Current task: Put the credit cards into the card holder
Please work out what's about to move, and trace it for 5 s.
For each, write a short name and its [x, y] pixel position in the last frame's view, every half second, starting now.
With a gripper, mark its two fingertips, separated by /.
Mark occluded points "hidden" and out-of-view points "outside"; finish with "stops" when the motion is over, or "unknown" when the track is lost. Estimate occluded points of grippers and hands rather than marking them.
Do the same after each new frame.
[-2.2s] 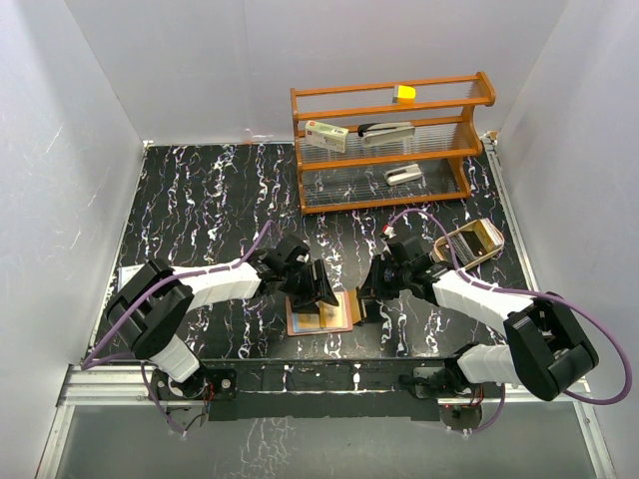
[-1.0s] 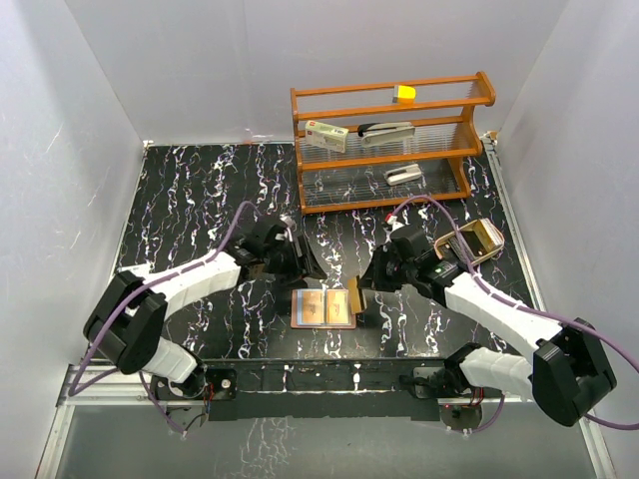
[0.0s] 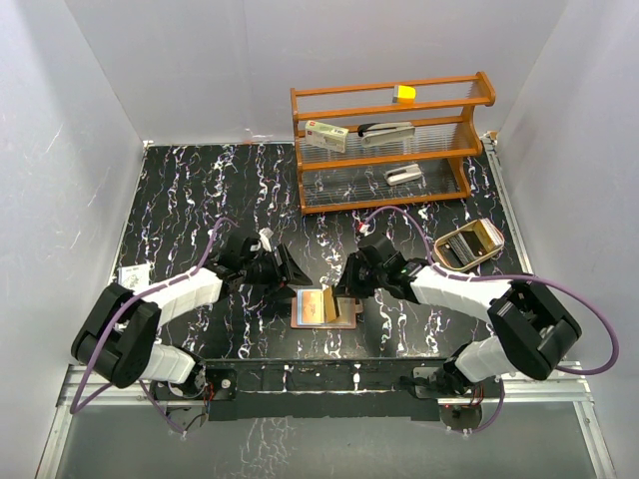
gold credit card with black stripe: [332, 304] [331, 304] [330, 304] [330, 304] hidden hidden [344, 289] [343, 286] [341, 283] [337, 296] [337, 303]
robot's left gripper: [296, 294]/[311, 282] [297, 300]/[311, 288] [297, 300]/[312, 288] [298, 299]/[312, 287] [306, 301]/[320, 289] [314, 300]/[325, 292] [304, 303]/[316, 296] [303, 302]/[313, 297] [302, 301]/[312, 296] [294, 297]/[307, 291] [304, 298]/[308, 296]
robot's right gripper: [334, 293]/[336, 293] [335, 294]/[337, 294] [334, 294]/[336, 295] [334, 294]/[336, 295] [334, 294]/[336, 295] [334, 295]/[336, 295] [344, 291]/[346, 291] [346, 277]/[349, 277] [343, 272]/[346, 272] [339, 284]/[341, 284] [338, 294]/[340, 294]

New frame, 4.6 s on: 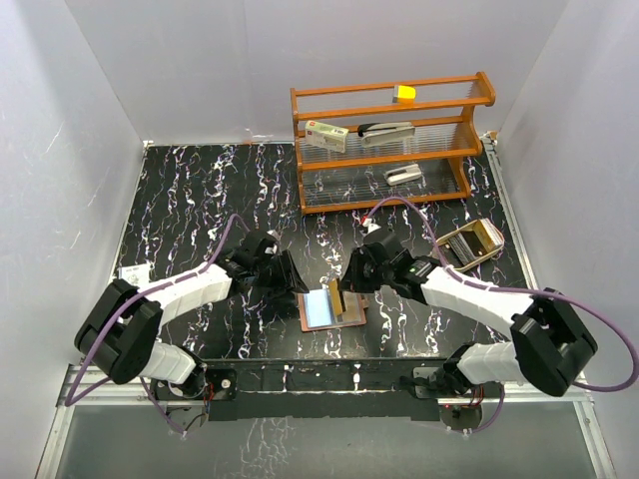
robot's right gripper: [338, 287]/[340, 287] [339, 294]/[341, 294] [340, 296]/[342, 296] [339, 295]/[340, 295] [337, 295]/[338, 295] [338, 297]/[339, 298] [337, 297]/[339, 298] [337, 297]/[338, 297] [338, 298]/[340, 299] [334, 298]/[337, 300] [340, 289]/[349, 291]

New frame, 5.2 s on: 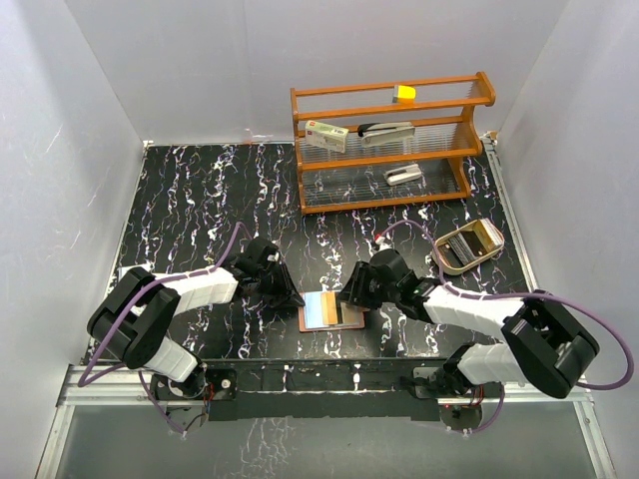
gold credit card with black stripe: [333, 308] [328, 309] [323, 309] stops
robot's left gripper: [302, 304]/[304, 302] [302, 304]/[304, 302] [302, 304]/[305, 302] [300, 302]/[309, 297] [301, 307]/[311, 302] [303, 307]/[313, 302] [295, 289]/[315, 281] [285, 277]/[315, 271] [275, 277]/[307, 276] [262, 270]/[296, 274] [255, 269]/[289, 272]
robot's right gripper: [338, 297]/[347, 300] [327, 301]/[336, 303] [318, 301]/[326, 304] [324, 299]/[334, 301] [323, 304]/[332, 306] [317, 303]/[326, 305] [343, 251]/[357, 251] [416, 233]/[432, 231] [461, 229]/[478, 225] [476, 234]/[491, 230] [485, 234]/[496, 231]

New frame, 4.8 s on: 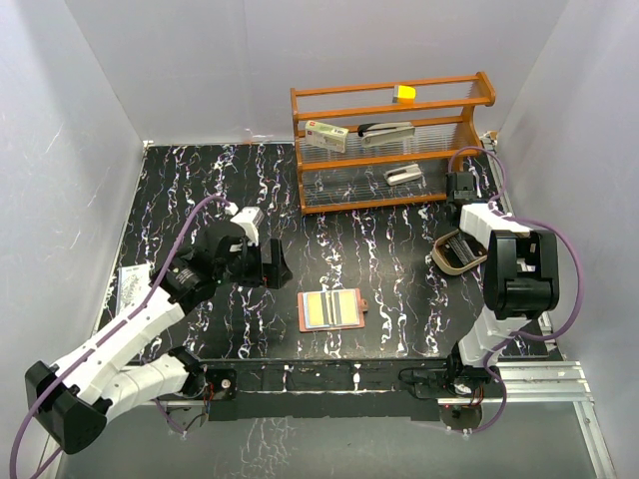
gold credit card: hidden hidden hidden [483, 238] [482, 238] [481, 238] [480, 238] [479, 238] [481, 237] [479, 234] [425, 229]
robot's left gripper: [258, 271]/[292, 274] [254, 269]/[288, 273] [254, 271]/[288, 274] [254, 269]/[288, 273] [256, 271]/[289, 274] [255, 273]/[289, 275] [257, 275]/[291, 276] [265, 273]/[298, 274] [274, 276]/[304, 277] [281, 277]/[309, 276] [288, 281]/[314, 278]
robot's right gripper: [482, 235]/[496, 231] [486, 233]/[495, 230] [487, 231]/[490, 230] [488, 227]/[490, 226] [484, 225]/[487, 225] [482, 227]/[484, 226] [481, 227]/[483, 227] [481, 223]/[484, 223] [482, 227]/[485, 227] [482, 221]/[485, 221] [430, 211]/[433, 210]

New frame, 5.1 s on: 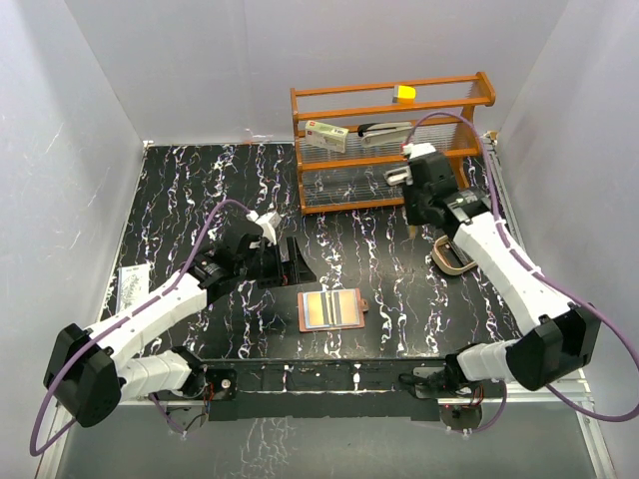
gold credit card: [412, 228] [346, 291] [328, 308] [322, 311] [319, 313] [316, 313] [316, 313] [316, 313] [315, 314] [310, 316] [309, 317]
robot's left gripper: [290, 281]/[316, 277] [291, 298]/[313, 290] [292, 305]/[312, 296] [295, 309]/[312, 300] [296, 315]/[312, 307] [298, 316]/[313, 308] [299, 317]/[312, 310] [299, 317]/[310, 311] [298, 317]/[310, 311] [299, 317]/[309, 311] [301, 312]/[303, 311]
robot's right gripper: [410, 214]/[413, 214] [334, 284]/[336, 284] [325, 301]/[327, 301] [327, 301]/[329, 301] [327, 305]/[329, 305] [324, 308]/[326, 308] [320, 311]/[321, 311] [314, 312]/[317, 312] [319, 309]/[326, 309] [311, 313]/[316, 312] [311, 313]/[315, 313]

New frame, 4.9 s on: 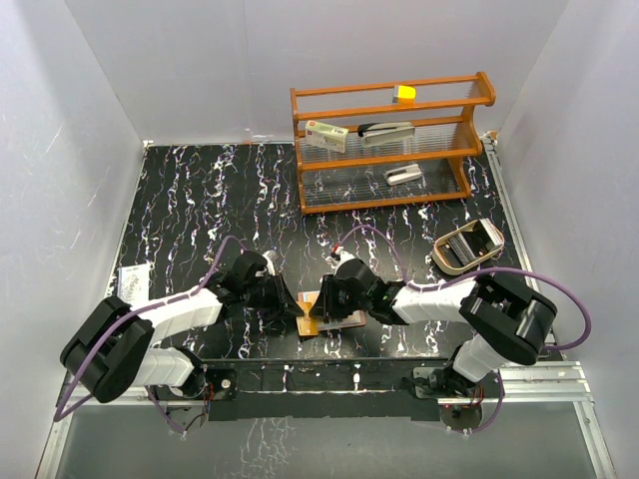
pink card holder: [332, 309] [332, 309] [332, 309] [332, 309] [332, 309] [332, 309] [331, 309] [330, 309] [324, 308] [318, 306] [317, 305]
gold credit card with black stripe: [318, 309] [319, 309] [319, 309] [319, 309] [319, 309] [319, 309] [319, 309] [318, 309] [312, 307] [306, 304] [305, 304]
gold credit card: [308, 318] [315, 307] [321, 306] [326, 306] [326, 308] [327, 308] [328, 308] [328, 306] [326, 306] [318, 304] [318, 304]
robot's left gripper: [301, 314]/[303, 312] [308, 300]/[309, 299] [317, 300]/[318, 299] [322, 299]/[323, 299] [320, 304]/[322, 303] [322, 305]/[323, 304] [322, 303]/[323, 303] [321, 300]/[323, 299] [318, 300]/[325, 296] [311, 297]/[324, 291] [307, 296]/[322, 292]
robot's right gripper: [310, 313]/[315, 313] [325, 296]/[336, 295] [349, 289]/[363, 287] [354, 297]/[365, 295] [353, 297]/[362, 296] [353, 297]/[359, 296] [354, 298]/[360, 297] [354, 299]/[360, 298] [351, 302]/[358, 302] [348, 301]/[359, 301] [355, 306]/[357, 306]

